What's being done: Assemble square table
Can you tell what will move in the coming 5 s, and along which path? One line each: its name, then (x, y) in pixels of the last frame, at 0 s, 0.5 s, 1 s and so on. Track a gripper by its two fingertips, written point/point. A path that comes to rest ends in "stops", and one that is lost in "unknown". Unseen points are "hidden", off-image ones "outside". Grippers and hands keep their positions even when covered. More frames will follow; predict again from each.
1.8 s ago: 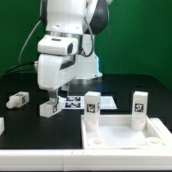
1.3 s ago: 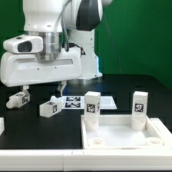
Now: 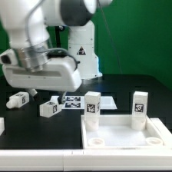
white table leg: (52, 108) (52, 108) (52, 108) (52, 108) (53, 107) (55, 100) (54, 92) (52, 91) (70, 89) (114, 88) (135, 94)
gripper: (38, 101)/(59, 103) (38, 100)/(58, 102) (39, 103)/(58, 105) (41, 107)/(60, 109) (45, 108)/(60, 110) (47, 99)/(56, 99) (45, 95)/(55, 94) (46, 83)/(59, 81) (71, 78)/(86, 76) (101, 78)/(117, 77) (131, 88)/(147, 86)

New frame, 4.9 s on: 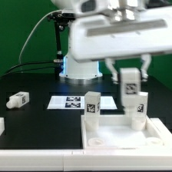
white table leg: (131, 91) (143, 99) (151, 108) (155, 115) (156, 119) (157, 123) (157, 123) (157, 123) (157, 123) (158, 123) (161, 124)
gripper: (127, 84)/(142, 83) (130, 88)/(146, 87) (146, 101)/(161, 100) (149, 108)/(164, 107) (149, 115)/(163, 114) (149, 115)/(164, 114) (142, 117)/outside (144, 115)/outside (151, 114)/(167, 114) (162, 114)/outside (161, 114)/outside

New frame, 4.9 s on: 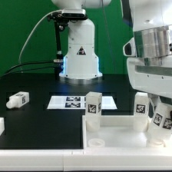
white table leg: (161, 124) (162, 124) (162, 124) (160, 124) (157, 125) (155, 125) (156, 125) stops
gripper: (164, 115)/outside (147, 114)/outside (148, 115)/outside (139, 121)/(170, 118) (148, 120)/(163, 119) (155, 119)/(168, 122) (159, 119)/outside (146, 116)/outside (146, 118)/outside (154, 117)/(170, 116) (150, 115)/(162, 118)

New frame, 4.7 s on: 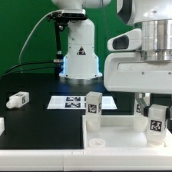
gripper: (151, 116)/(168, 117) (149, 115)/(158, 119) (144, 114)/outside (140, 116)/outside (148, 117)/outside (151, 116)/(167, 118) (158, 115)/(166, 119) (155, 115)/(170, 121) (145, 117)/outside (145, 119)/outside (151, 117)/(165, 120)

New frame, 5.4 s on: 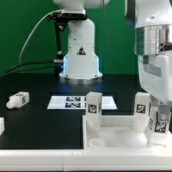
gripper: (158, 117)/(163, 121) (154, 116)/(168, 121) (143, 116)/outside (148, 119)/outside (152, 117)/(163, 121) (156, 117)/(158, 122) (146, 118)/outside (140, 119)/outside (144, 120)/(168, 122) (148, 120)/(158, 124) (150, 118)/(152, 123)

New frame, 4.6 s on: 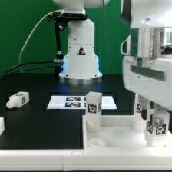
gripper: (149, 119)/(156, 124) (151, 118)/(152, 123) (152, 118)/(148, 123) (137, 101)/(137, 107) (137, 102)/(136, 108) (107, 84)/(115, 85) (99, 85)/(117, 85) (58, 84)/(81, 83) (51, 87)/(74, 87) (39, 90)/(59, 92) (37, 91)/(55, 95)

